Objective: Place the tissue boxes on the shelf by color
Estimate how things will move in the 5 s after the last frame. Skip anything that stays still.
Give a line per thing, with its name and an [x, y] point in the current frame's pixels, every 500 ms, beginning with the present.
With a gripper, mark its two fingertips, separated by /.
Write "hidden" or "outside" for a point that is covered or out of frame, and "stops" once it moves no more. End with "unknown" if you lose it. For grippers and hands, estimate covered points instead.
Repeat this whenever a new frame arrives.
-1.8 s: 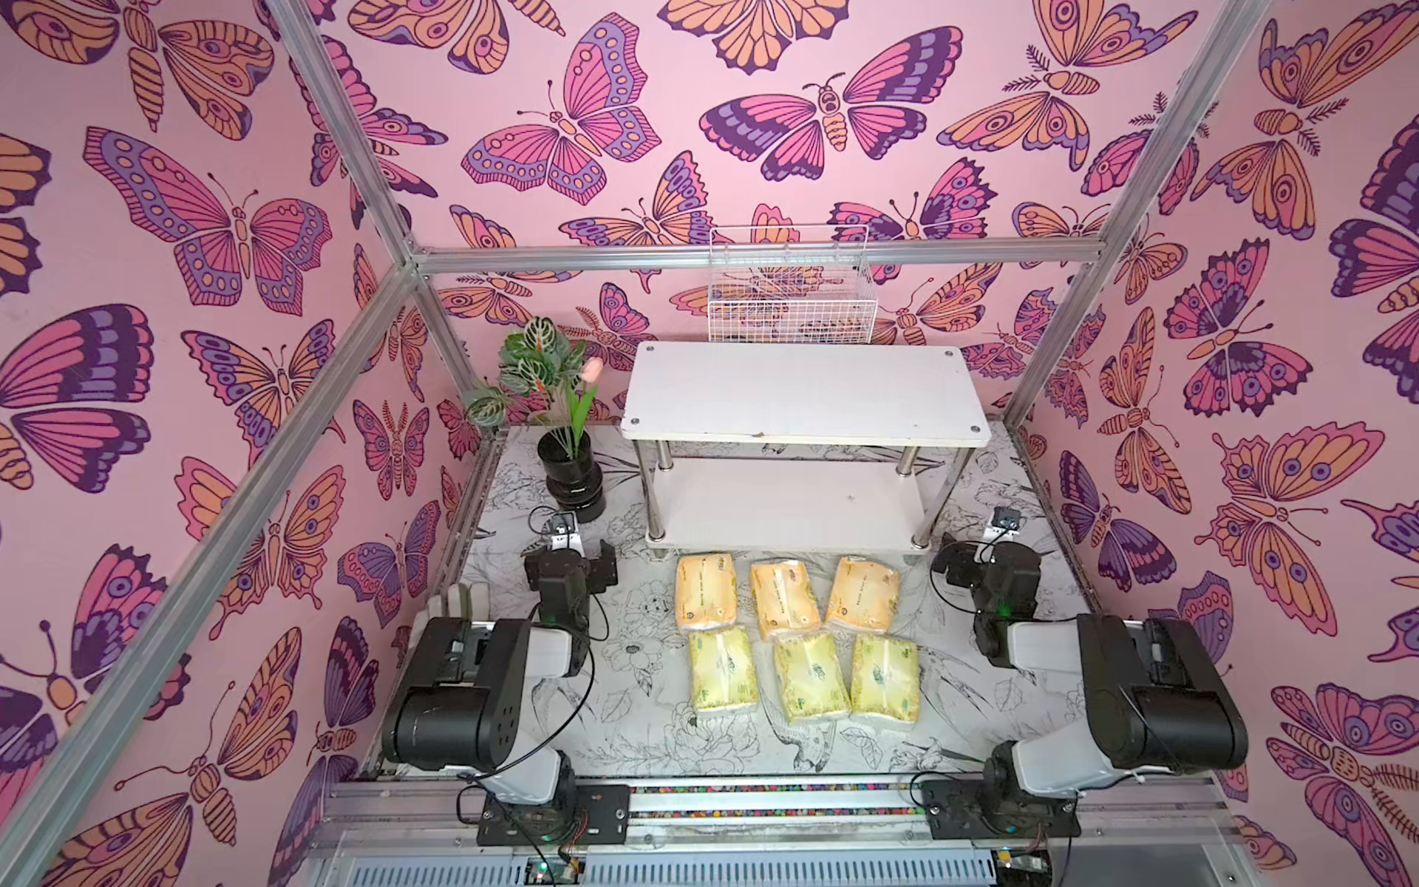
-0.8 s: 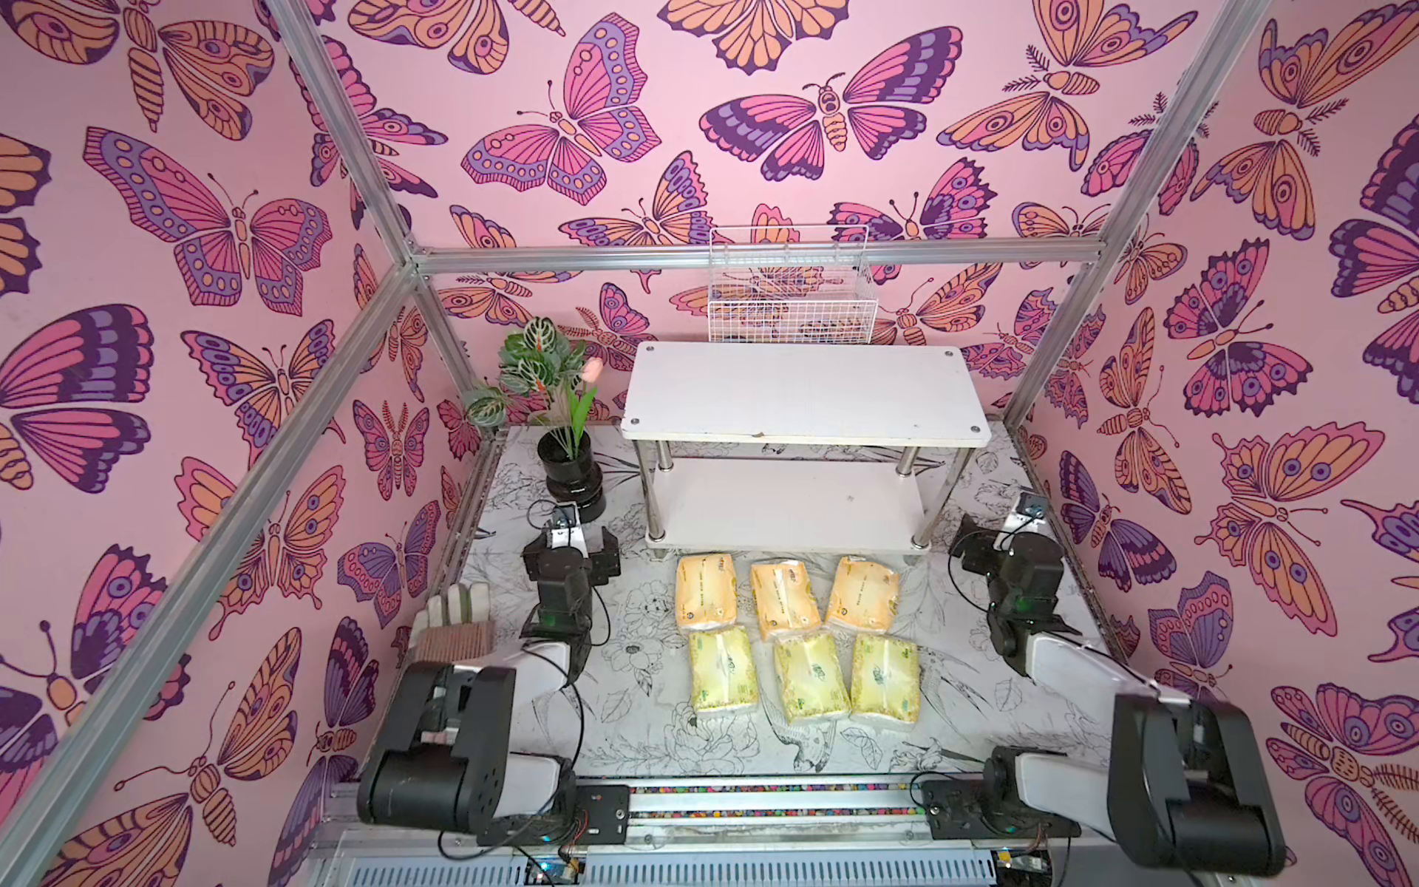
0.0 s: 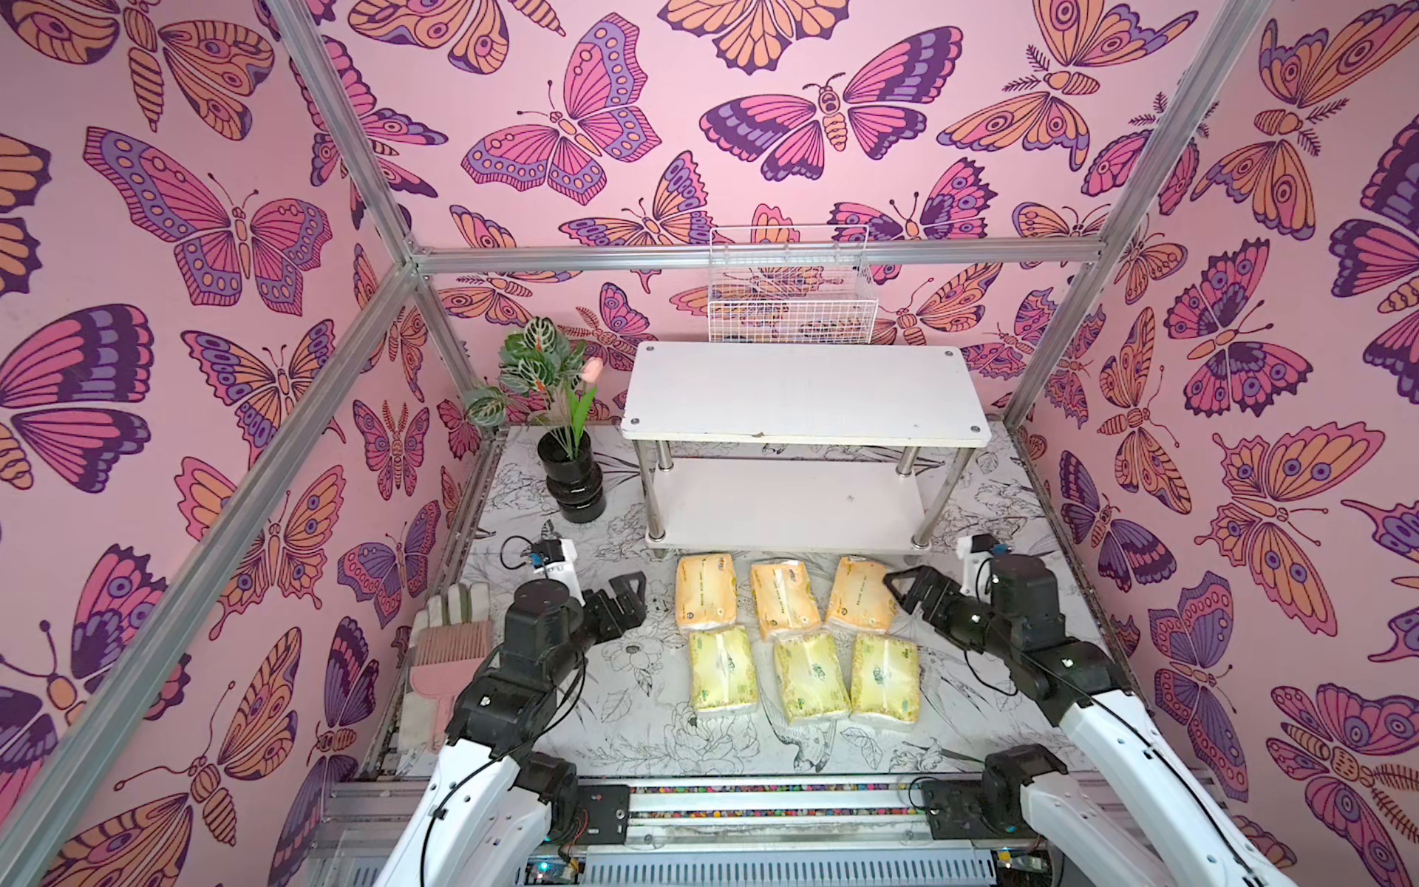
yellow tissue pack: [723, 670] [723, 670] [723, 670] [723, 670] [720, 671] [716, 676] [717, 673] [723, 656] [737, 588] [741, 529] [721, 503]
robot's left gripper: [592, 593]/[642, 575] [644, 674]/[695, 652] [660, 683]/[705, 659] [674, 667]/[707, 637] [686, 673]/[718, 643] [686, 679]/[717, 651] [688, 678]/[718, 650] [669, 639]/[707, 615] [620, 593]/[673, 574] [585, 571]/[640, 549] [591, 576]/[645, 556]
robot's right gripper: [886, 577]/[922, 604] [757, 648]/[804, 652] [717, 676]/[762, 671] [725, 691]/[768, 689] [710, 687]/[747, 688] [722, 697]/[743, 699] [731, 700]/[733, 701] [742, 683]/[743, 683] [769, 604]/[771, 604] [750, 549]/[751, 549] [725, 515]/[726, 515]

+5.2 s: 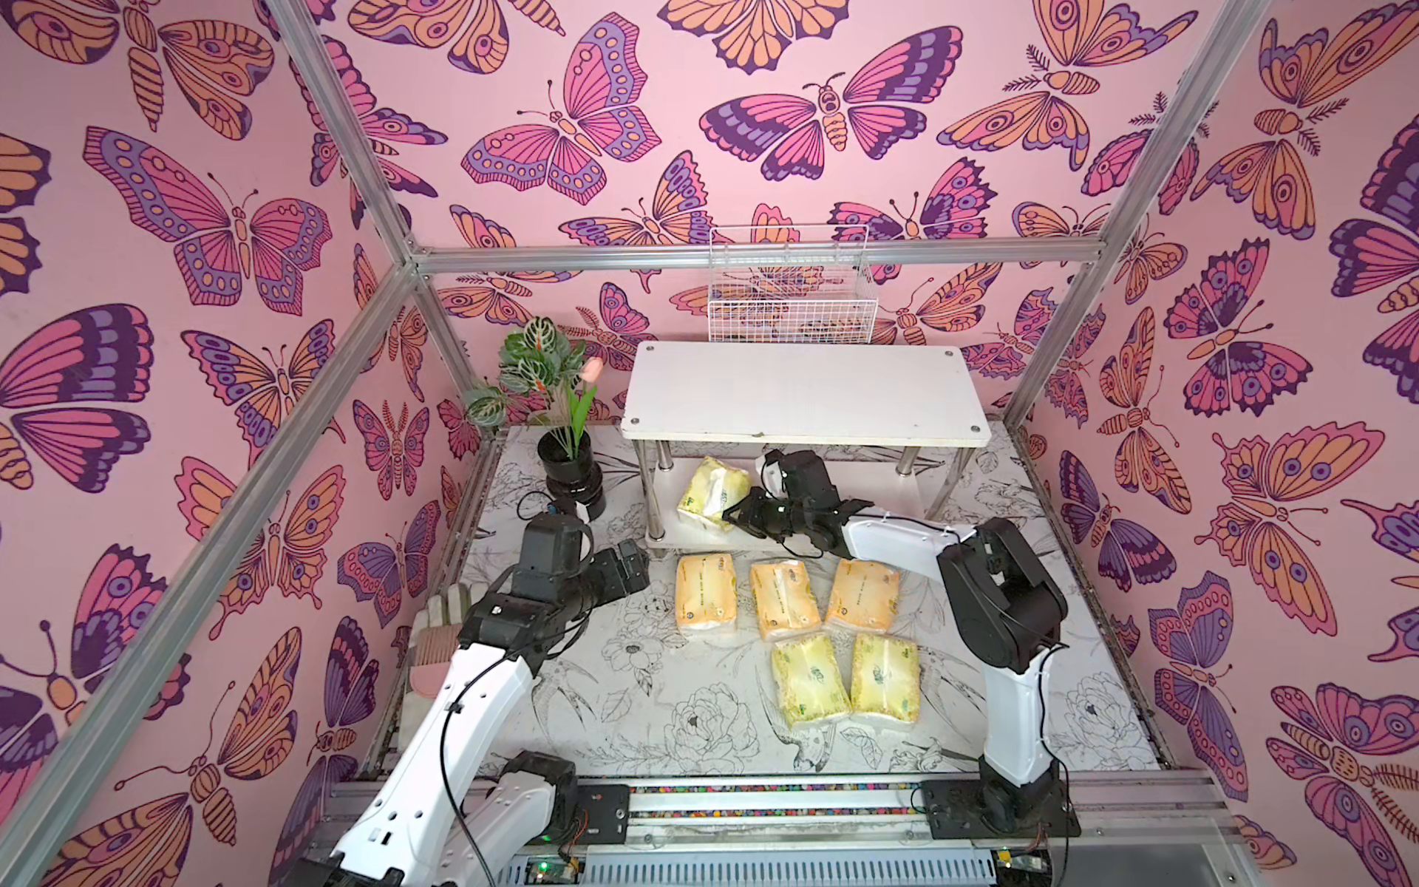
robot's left gripper: [592, 577]/[646, 556] [593, 580]/[647, 559] [596, 581]/[649, 560] [599, 587]/[651, 565] [601, 594]/[652, 572] [602, 594]/[653, 572] [602, 593]/[652, 570] [603, 598]/[653, 575] [606, 599]/[656, 576] [656, 637]/[707, 628] [676, 666]/[729, 659]
robot's right gripper: [724, 515]/[725, 515] [715, 519]/[734, 529] [729, 499]/[749, 512] [721, 497]/[739, 512] [713, 471]/[729, 488] [716, 509]/[734, 524] [683, 532]/[701, 546] [674, 523]/[692, 537] [690, 543]/[709, 556] [783, 628]/[814, 630] [812, 666]/[848, 668]

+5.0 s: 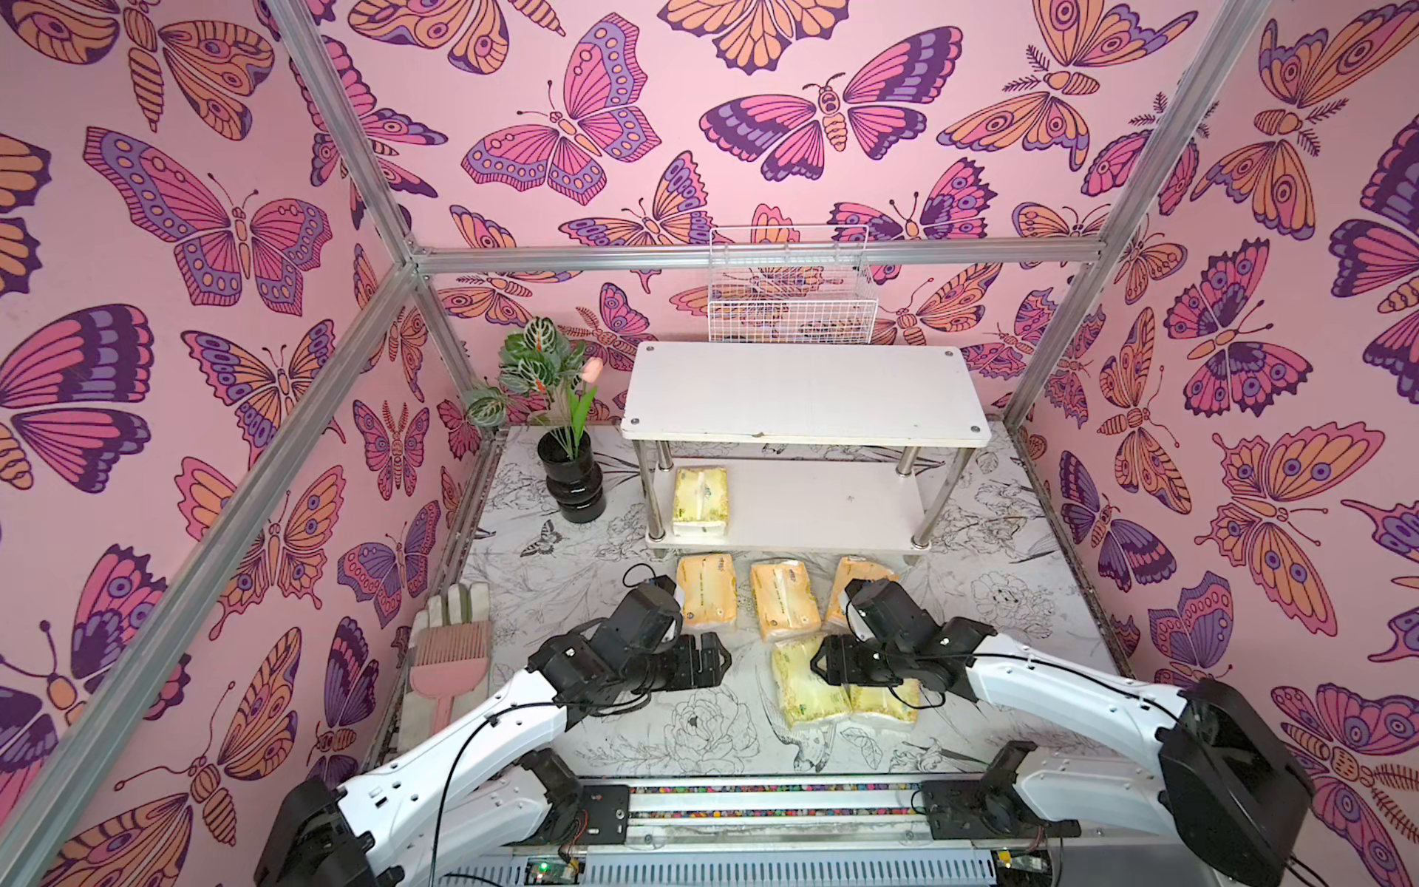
yellow tissue pack: [809, 679] [786, 688] [765, 690] [762, 690] [758, 693] [756, 686] [775, 630] [790, 550] [777, 521] [774, 510] [774, 508]
robot's left gripper: [676, 666]/[729, 659] [684, 665]/[736, 656] [693, 681]/[743, 668] [710, 683]/[755, 665] [728, 673]/[769, 653] [728, 674]/[769, 654] [699, 621]/[747, 606] [648, 589]/[703, 577] stops
robot's right gripper: [812, 666]/[848, 668] [767, 672]/[800, 671] [790, 692]/[827, 692] [768, 696]/[801, 694] [769, 709]/[790, 712] [772, 708]/[777, 709] [801, 650]/[804, 651] [803, 544]/[807, 547] [783, 528]/[786, 531] [782, 512]/[800, 527] [789, 524]/[808, 538]

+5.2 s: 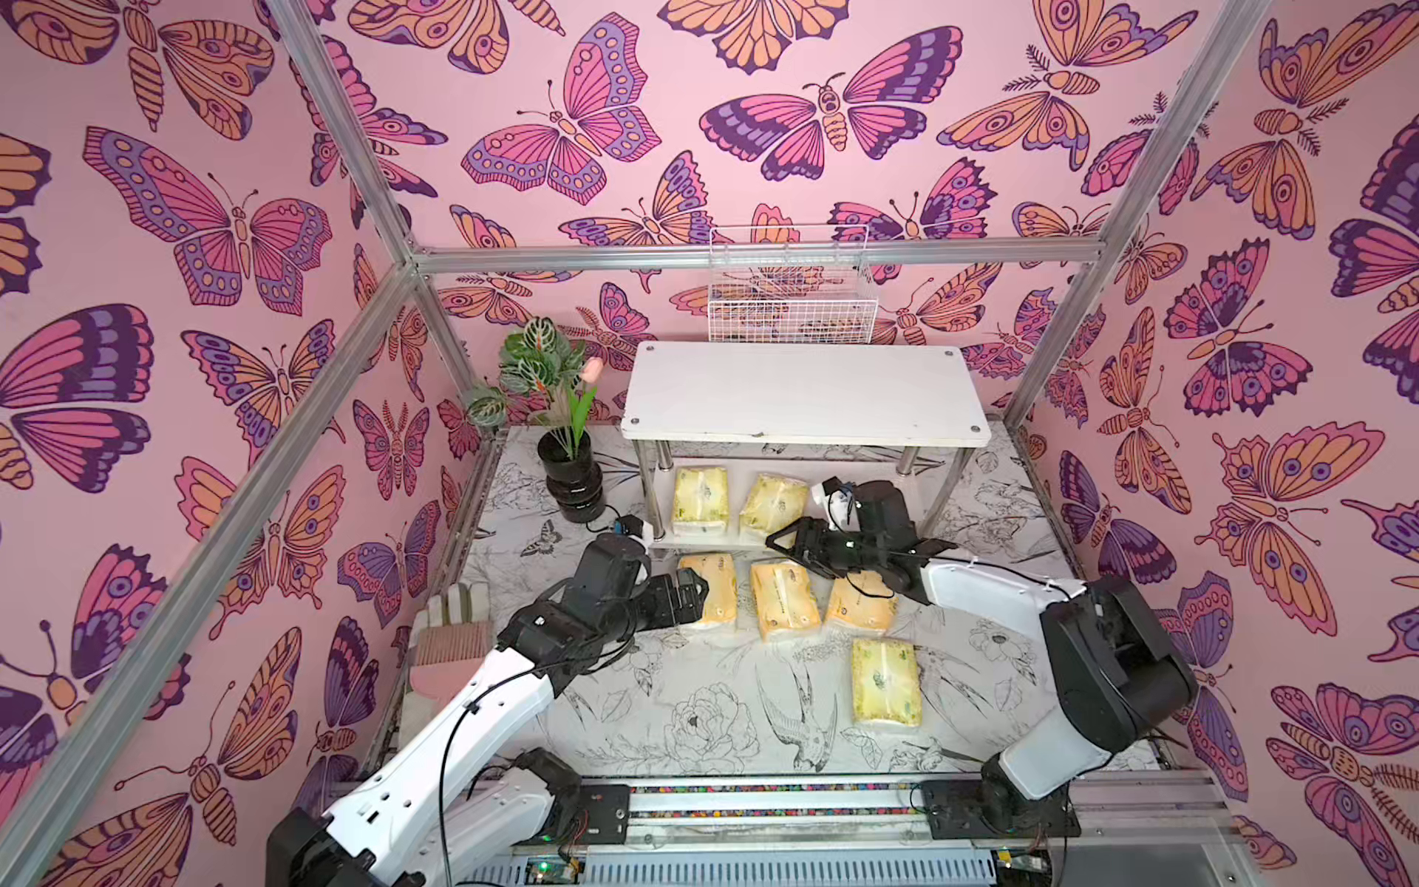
yellow tissue pack: [885, 683] [885, 683] [885, 683] [885, 683] [885, 683] [878, 679] [862, 673] [851, 670] [825, 677] [812, 681] [809, 681]
robot's left gripper: [653, 596]/[706, 586] [653, 596]/[707, 586] [652, 599]/[706, 589] [654, 599]/[708, 590] [686, 628]/[740, 627] [688, 658]/[741, 653] [693, 657]/[746, 651] [700, 654]/[752, 648] [712, 657]/[763, 651] [744, 656]/[791, 649] [770, 664]/[815, 656]
robot's right gripper: [768, 541]/[787, 554] [751, 532]/[772, 544] [766, 523]/[786, 536] [791, 537]/[814, 549] [870, 637]/[912, 653] [882, 683]/[930, 706] [845, 666]/[883, 687] [839, 650]/[878, 669] [801, 667]/[839, 678] [827, 686]/[862, 702] [812, 686]/[839, 703]

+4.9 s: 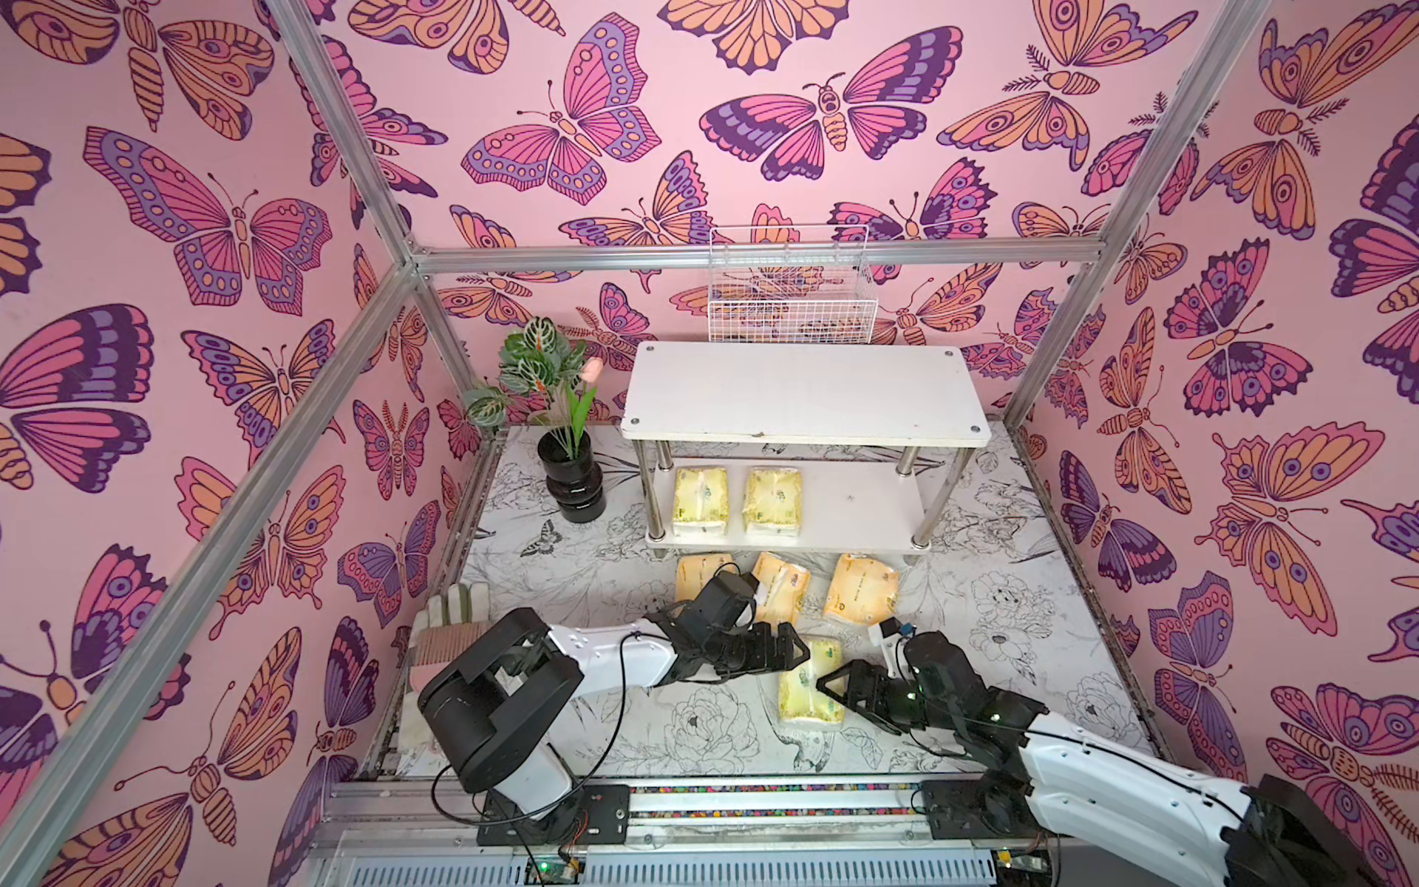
yellow tissue pack: [812, 681] [803, 681] [803, 683] [817, 657] [834, 596] [844, 526] [843, 511] stops
robot's left gripper: [764, 662]/[810, 656] [776, 667]/[820, 659] [778, 669]/[822, 662] [772, 647]/[817, 642] [696, 584]/[749, 577] [667, 594]/[722, 586] [662, 602]/[717, 594] stops
robot's right gripper: [818, 686]/[848, 704] [820, 687]/[833, 697] [825, 694]/[832, 700] [836, 680]/[837, 681] [871, 606]/[871, 607] [867, 533]/[868, 534] [861, 525]/[862, 526] [862, 514]/[875, 531] [881, 525]/[900, 549] [836, 545]/[857, 568] [831, 521]/[851, 543]

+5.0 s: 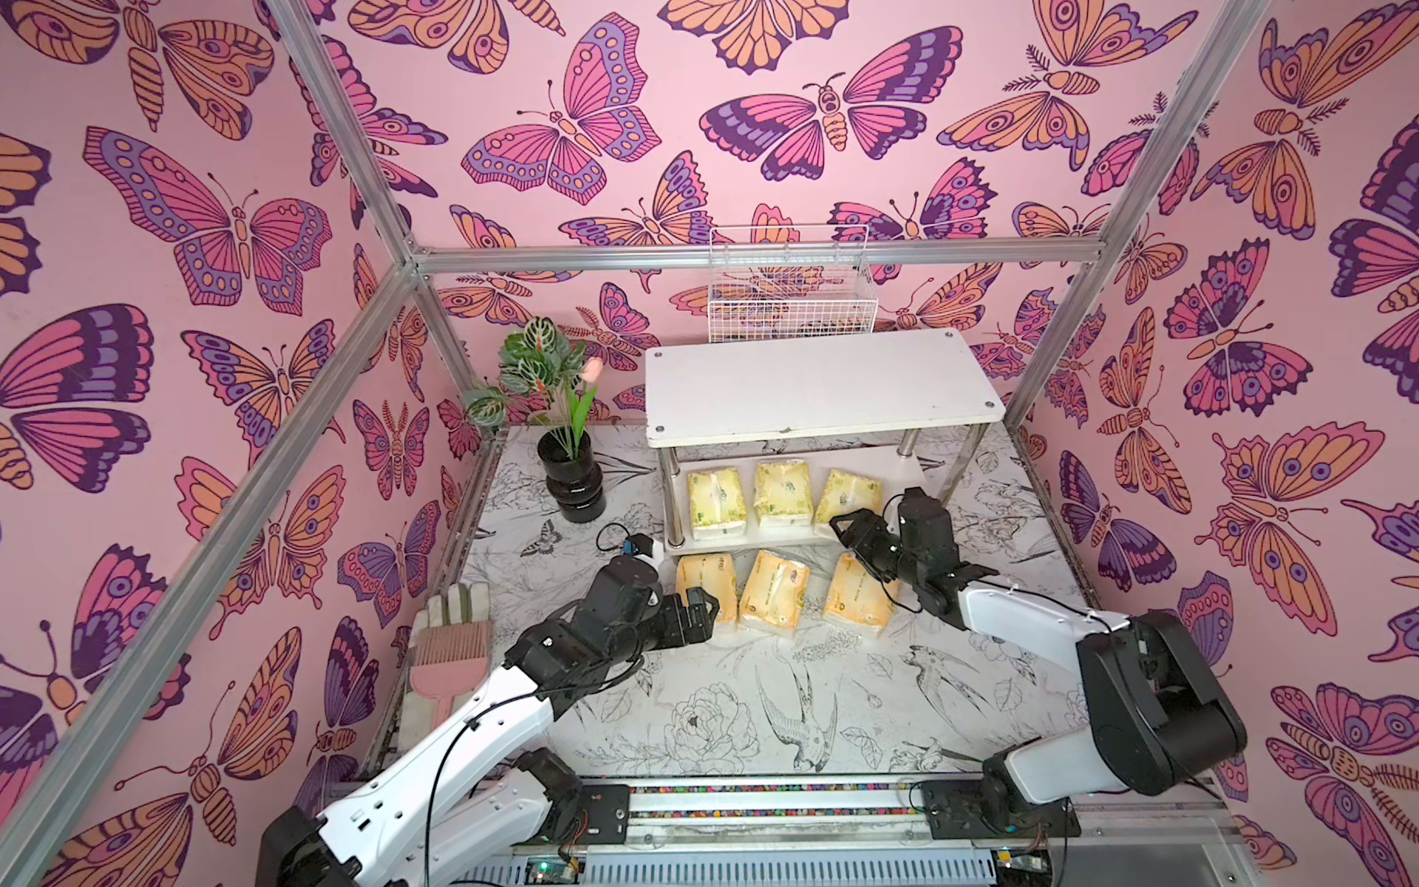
robot's left gripper: [663, 612]/[717, 604] [663, 612]/[716, 603] [663, 611]/[716, 603] [661, 612]/[714, 603] [648, 606]/[703, 597] [623, 600]/[678, 586] [617, 603]/[673, 588] [618, 612]/[673, 597] [617, 633]/[671, 615] stops
robot's right gripper: [832, 520]/[853, 543] [848, 510]/[868, 533] [841, 502]/[861, 525] [836, 501]/[856, 524] [834, 494]/[852, 515] [738, 540]/[759, 555] [700, 514]/[719, 530] [713, 523]/[733, 538] [705, 575]/[732, 582] [707, 594]/[735, 599] [735, 601]/[765, 607]

